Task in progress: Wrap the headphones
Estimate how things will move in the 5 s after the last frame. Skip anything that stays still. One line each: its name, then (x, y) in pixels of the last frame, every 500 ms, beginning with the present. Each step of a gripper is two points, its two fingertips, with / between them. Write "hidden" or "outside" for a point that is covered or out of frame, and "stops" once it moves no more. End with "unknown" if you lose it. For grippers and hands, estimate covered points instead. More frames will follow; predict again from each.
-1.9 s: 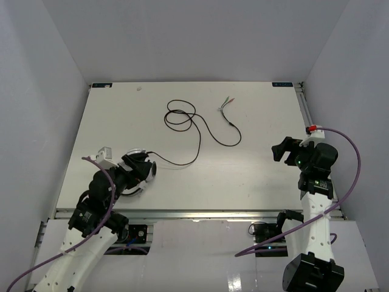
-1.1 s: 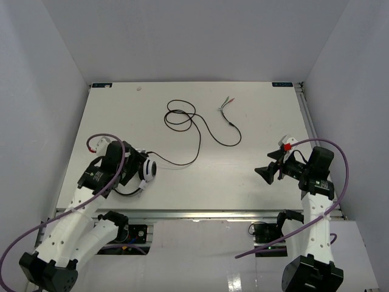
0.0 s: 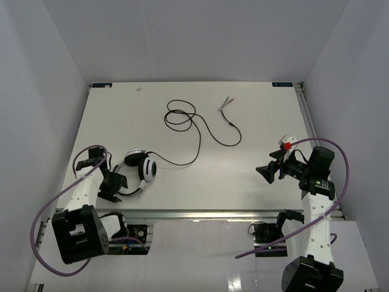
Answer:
white and black headphones: (136, 171) (136, 171) (137, 166) (195, 128) (220, 102) (227, 78) (226, 63) (205, 36) (184, 33) (191, 73) (210, 130)
black headphone cable: (196, 127) (196, 127) (196, 127) (202, 124) (207, 123) (211, 122) (212, 119) (207, 108) (203, 106) (204, 118) (211, 125)
robot's left gripper: (120, 201)/(126, 188) (121, 197)/(125, 189) (125, 188)/(125, 188) (164, 128)/(164, 128) (194, 105)/(194, 105) (201, 83)/(201, 83) (203, 81)/(203, 81) (190, 62)/(190, 62) (169, 59)/(169, 59) (168, 92)/(168, 92) (183, 138)/(183, 138)
robot's right gripper: (256, 167)/(269, 154) (257, 167)/(269, 154) (257, 167)/(270, 154) (253, 167)/(262, 151) (244, 154)/(248, 134) (228, 139)/(231, 119) (213, 136)/(214, 119) (202, 149)/(200, 137) (202, 141)/(202, 141) (231, 112)/(231, 112) (239, 94)/(239, 94)

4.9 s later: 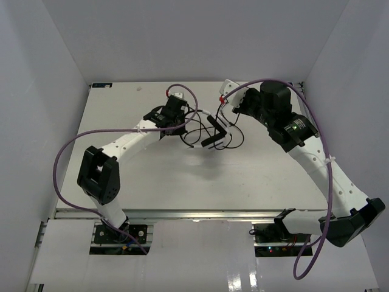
white and black headphones: (208, 129) (214, 133) (220, 132) (227, 120) (231, 113) (235, 89) (227, 51) (197, 30) (180, 54) (191, 97) (198, 122)
black headphone cable: (210, 125) (214, 125) (217, 124) (218, 123) (218, 121) (217, 112) (212, 101) (199, 94) (196, 104) (207, 121) (212, 128)
robot's left gripper: (181, 130)/(181, 130) (186, 129)/(186, 129) (191, 125)/(191, 125) (202, 114)/(202, 114) (209, 109)/(209, 109) (214, 90)/(214, 90) (211, 53)/(211, 53) (164, 42)/(164, 42) (143, 67)/(143, 67) (162, 107)/(162, 107) (177, 122)/(177, 122)
robot's right gripper: (241, 94)/(241, 94) (243, 97)/(243, 97) (233, 103)/(234, 103) (226, 107)/(226, 107) (222, 112)/(223, 106) (212, 127)/(212, 117) (205, 146)/(202, 135) (202, 153)/(202, 152) (209, 134)/(209, 134) (221, 109)/(221, 109) (221, 104)/(221, 103)

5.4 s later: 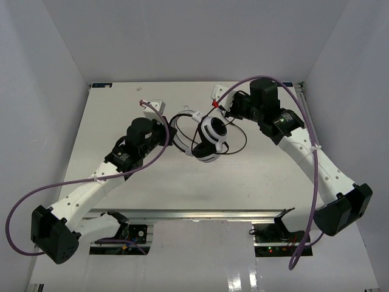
white and black headphones: (202, 136) (208, 127) (211, 112) (207, 85) (192, 55) (188, 66) (197, 115) (211, 143) (228, 130) (245, 105) (241, 58)
black headphone cable: (213, 131) (215, 128) (214, 124) (211, 116) (207, 115) (210, 127) (221, 137) (229, 144) (236, 136) (241, 123) (239, 89)
robot's left gripper: (176, 129)/(176, 129) (182, 119)/(182, 119) (187, 106)/(187, 106) (177, 83)/(177, 83) (155, 57)/(155, 57) (155, 77)/(155, 77) (169, 130)/(169, 130) (185, 141)/(185, 141) (191, 130)/(191, 130) (219, 96)/(219, 96) (206, 53)/(206, 53)
robot's right gripper: (223, 103)/(224, 102) (209, 113)/(209, 111) (195, 129)/(194, 124) (192, 156)/(190, 150) (195, 166)/(194, 164) (205, 145)/(205, 145) (222, 123)/(222, 123) (226, 111)/(227, 111) (228, 118)/(228, 118) (211, 134)/(212, 133) (213, 157)/(213, 154)

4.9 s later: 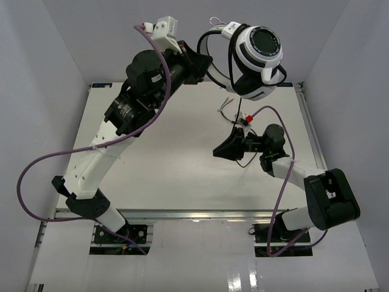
white and black headphones: (247, 60) (197, 43) (195, 99) (208, 133) (217, 137) (224, 113) (232, 72) (187, 47) (189, 94) (201, 133) (210, 139)
black headphone cable: (243, 90) (211, 81) (211, 110) (220, 128) (224, 131) (225, 117) (227, 90) (199, 80) (203, 112) (214, 133) (218, 138)
robot's left gripper: (211, 57)/(211, 57) (160, 52)/(160, 52) (165, 111)/(165, 111) (194, 143)/(194, 143) (187, 138)/(187, 138) (200, 107)/(200, 107) (197, 70)/(197, 70) (149, 53)/(149, 53) (160, 116)/(161, 116) (181, 143)/(181, 143) (183, 141)/(183, 141)
robot's right gripper: (213, 153)/(213, 151) (217, 164)/(217, 164) (224, 123)/(224, 123) (220, 111)/(220, 111) (231, 115)/(231, 115) (214, 136)/(214, 135) (210, 156)/(209, 153) (213, 162)/(213, 162) (214, 127)/(214, 126) (220, 113)/(220, 113) (227, 122)/(227, 122)

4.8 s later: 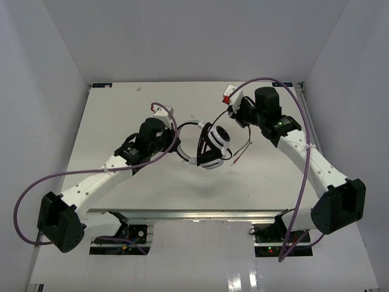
white and black headphones: (207, 144) (216, 130) (220, 96) (211, 75) (213, 96) (214, 130) (214, 144) stops
black headphone cable: (217, 140) (220, 135) (218, 107) (212, 89) (216, 102) (217, 133) (217, 146) stops
robot's left gripper: (180, 141)/(180, 141) (187, 131)/(187, 131) (194, 96)/(194, 96) (184, 82)/(184, 82) (183, 100)/(183, 100) (191, 134)/(191, 134) (191, 146)/(191, 146) (190, 144)/(196, 144) (185, 136)/(196, 136) (182, 134)/(194, 133) (176, 138)/(188, 139)
robot's right gripper: (228, 114)/(228, 114) (219, 133)/(219, 132) (213, 148)/(213, 144) (215, 147)/(215, 147) (216, 135)/(217, 134) (227, 138)/(227, 138) (222, 139)/(222, 138) (223, 137)/(224, 129) (223, 137)/(226, 119) (224, 135)/(230, 117) (222, 137)/(229, 121)

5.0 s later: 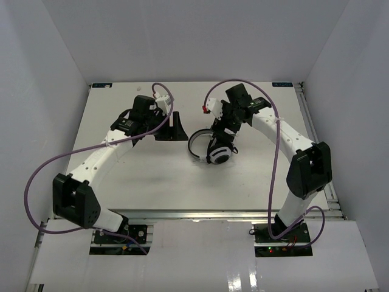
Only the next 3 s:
black headphone cable: (219, 145) (221, 157) (219, 159) stops
robot's left gripper: (176, 138)/(188, 139) (173, 143)/(184, 146) (159, 151)/(170, 158) (147, 157)/(160, 164) (145, 160)/(159, 166) stops
robot's right gripper: (223, 138)/(229, 121) (216, 134)/(222, 120) (243, 138)/(260, 127) (260, 134)/(281, 128) (262, 135)/(283, 128) stops

